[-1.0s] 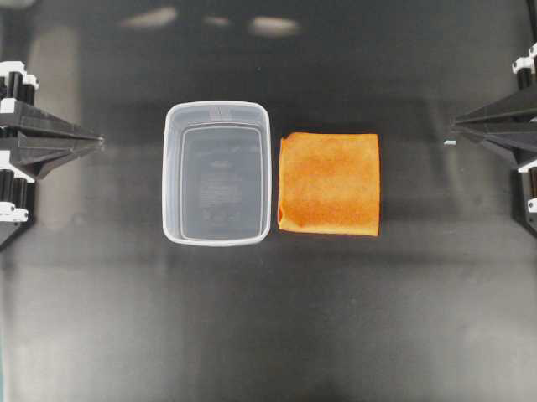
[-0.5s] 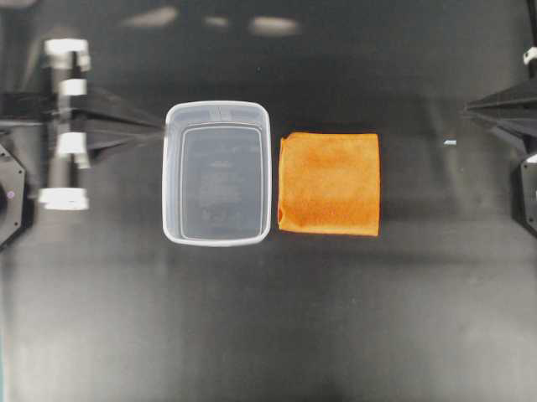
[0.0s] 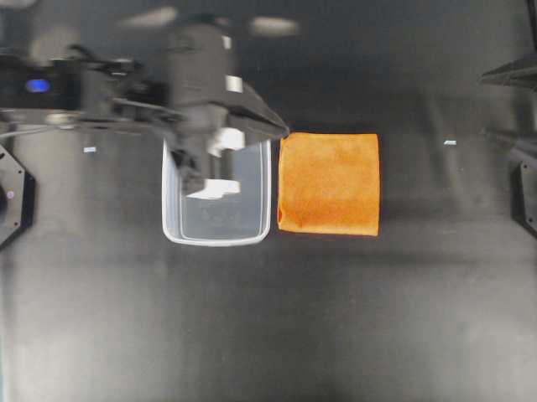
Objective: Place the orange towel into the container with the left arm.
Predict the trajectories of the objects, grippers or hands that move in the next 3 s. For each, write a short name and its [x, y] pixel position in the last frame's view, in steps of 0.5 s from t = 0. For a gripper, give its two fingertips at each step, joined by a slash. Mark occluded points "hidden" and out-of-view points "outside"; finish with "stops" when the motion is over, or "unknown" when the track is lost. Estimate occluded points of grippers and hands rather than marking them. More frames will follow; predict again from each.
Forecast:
orange towel: [329, 183] [329, 183] [329, 184] [334, 183] [333, 172] [228, 168] [214, 167]
robot's left gripper: [282, 123]/[282, 134] [329, 142]/[325, 198] [331, 167]/[325, 216] [331, 202]/[329, 213] [349, 162]/[348, 172] [218, 164]/[216, 173] [210, 161]/[209, 169]
robot's right gripper: [496, 135]/[492, 67] [517, 133]/[513, 64] [535, 137]/[526, 65] outside/[529, 63] outside stops

